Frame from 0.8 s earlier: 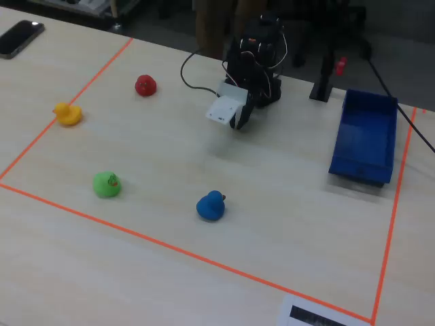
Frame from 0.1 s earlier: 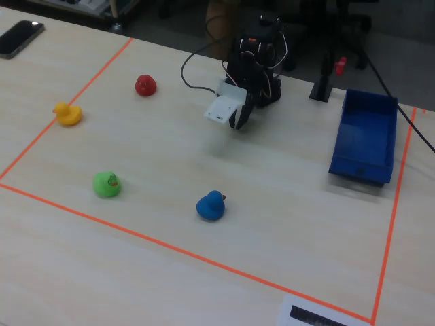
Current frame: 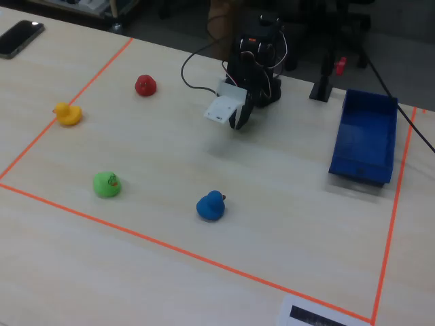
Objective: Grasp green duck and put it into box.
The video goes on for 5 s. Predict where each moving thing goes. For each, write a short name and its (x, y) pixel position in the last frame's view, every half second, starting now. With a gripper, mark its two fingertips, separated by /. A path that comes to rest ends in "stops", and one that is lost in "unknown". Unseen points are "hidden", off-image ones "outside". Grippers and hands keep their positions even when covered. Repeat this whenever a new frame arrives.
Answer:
green rubber duck: (107, 185) (107, 185) (107, 185) (107, 185) (107, 185) (107, 185) (107, 185) (107, 185) (105, 183) (102, 179) (99, 176)
gripper: (235, 129)/(235, 129) (203, 102)/(203, 103) (98, 42)/(109, 54) (75, 64)/(92, 84) (94, 117)/(112, 136) (85, 136)/(102, 156) (90, 153)/(107, 174) (90, 164)/(107, 185) (91, 173)/(107, 194) (95, 179)/(111, 198) (93, 174)/(96, 177)

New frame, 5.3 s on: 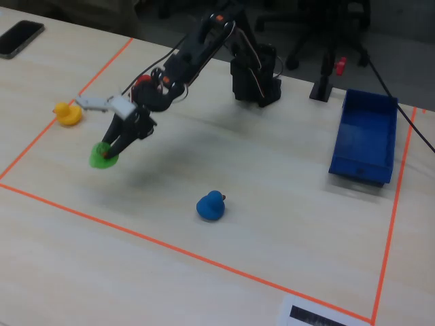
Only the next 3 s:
green rubber duck: (103, 156) (259, 131) (353, 101) (371, 111) (369, 116) (366, 113) (366, 113)
gripper: (98, 157)/(101, 159) (251, 132)/(255, 133) (350, 101)/(355, 101) (368, 103)/(378, 103) (348, 112)/(371, 111) (262, 102)/(262, 102) (237, 136)/(237, 136)

